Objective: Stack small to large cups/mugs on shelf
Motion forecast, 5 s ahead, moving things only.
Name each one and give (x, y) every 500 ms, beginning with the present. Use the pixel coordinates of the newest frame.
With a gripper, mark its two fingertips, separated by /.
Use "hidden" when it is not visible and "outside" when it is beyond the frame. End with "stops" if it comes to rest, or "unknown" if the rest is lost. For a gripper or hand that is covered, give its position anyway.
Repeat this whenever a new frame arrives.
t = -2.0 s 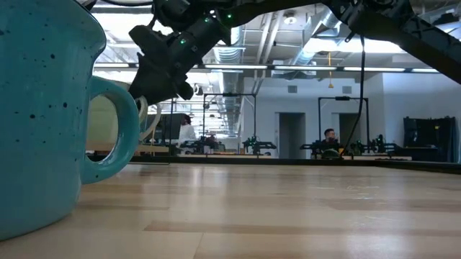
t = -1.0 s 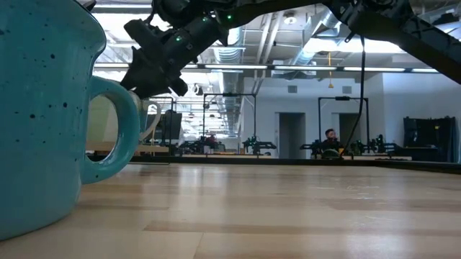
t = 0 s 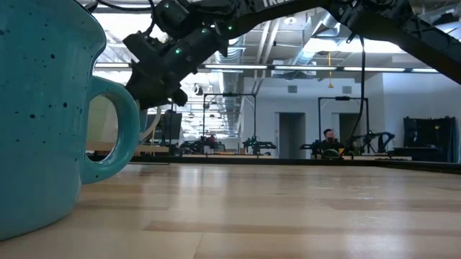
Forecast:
robot's left gripper: (96, 13)/(85, 1) (97, 15)/(86, 2) (97, 15)/(86, 2) (97, 15)/(86, 2) (97, 15)/(86, 3) (91, 12)/outside outside outside outside outside outside
robot's right gripper: (118, 103)/(129, 110) (119, 102)/(129, 110) (118, 102)/(128, 109) (124, 109)/(135, 117) (160, 135)/(171, 141) (197, 129)/(206, 135) (186, 57)/(195, 69) (162, 32)/(175, 50) (169, 15)/(182, 40) outside/(167, 7) outside

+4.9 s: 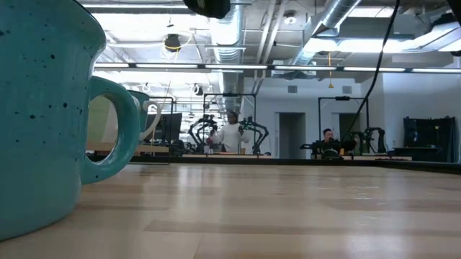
large teal speckled mug: (40, 117) (40, 117) (40, 116) (40, 112) (25, 113) (25, 115) (30, 114) (37, 116) (64, 117) (119, 124) (134, 126)
robot's right gripper: outside outside/(117, 50) outside/(111, 53) (47, 28)/(105, 89) (54, 42)/(91, 81) (62, 48)/(78, 65) (68, 47)/(72, 51) (84, 61)/(84, 61) (119, 72)/(120, 74) (168, 87)/(170, 88) (187, 95)/(190, 96)

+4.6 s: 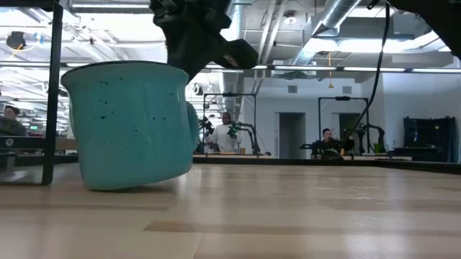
large teal speckled mug: (131, 125) (135, 126) (139, 128) (141, 130) (141, 130) (141, 130) (141, 130) (141, 130) (140, 130) (140, 130) (135, 129)
robot's right gripper: (172, 90)/(174, 91) (186, 94)/(190, 96) (185, 90)/(192, 93) (180, 87)/(201, 98) (175, 72)/(195, 86) (199, 52)/(202, 63) (221, 68)/(210, 75) (218, 110)/(208, 113) (205, 109)/(196, 112) (205, 118)/(195, 121) (202, 130)/(191, 135)

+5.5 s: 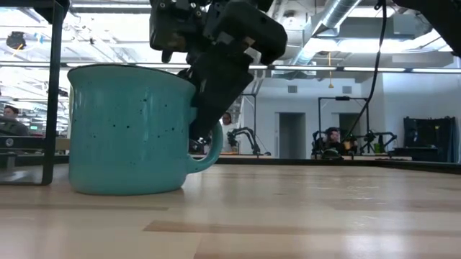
large teal speckled mug: (133, 129) (136, 129) (140, 128) (136, 104) (130, 74) (120, 69) (114, 65) (112, 63) (110, 67) (106, 80) (102, 91)
robot's right gripper: (201, 134)/(194, 138) (199, 134)/(193, 137) (193, 124)/(190, 125) (196, 124)/(195, 126) (174, 83)/(176, 87) (162, 78)/(165, 82) (156, 75)/(158, 80) (152, 73)/(155, 78) (148, 74)/(152, 78) (143, 80)/(147, 84) (139, 91)/(143, 96)

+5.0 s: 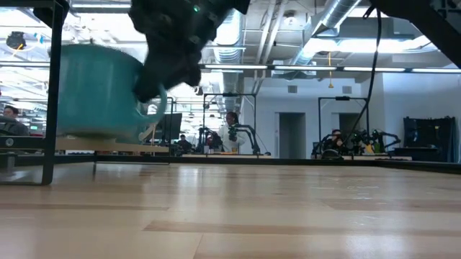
large teal speckled mug: (102, 91) (91, 81) (74, 89) (74, 84) (71, 88) (70, 88) (68, 87) (60, 86) (50, 86) (44, 87) (40, 91)
robot's right gripper: (139, 91)/(143, 96) (134, 85)/(138, 90) (117, 94)/(122, 101) (117, 88)/(122, 95) (115, 85)/(120, 94) (114, 85)/(119, 93) (112, 83)/(118, 92) (106, 78)/(111, 86) (96, 74)/(102, 83) (86, 77)/(93, 86) (81, 69)/(91, 84)

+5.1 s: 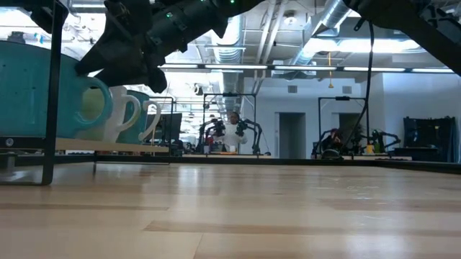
robot's left gripper: outside outside outside outside outside outside outside outside outside outside (56, 2)/outside
robot's right gripper: (80, 68)/(91, 83) (72, 61)/(84, 77) (71, 61)/(84, 78) (70, 61)/(83, 79) (68, 60)/(82, 78) (70, 63)/(84, 81) (86, 81)/(101, 97) (81, 75)/(96, 94) (83, 78)/(98, 97) (120, 107)/(135, 123) (152, 57)/(162, 69)

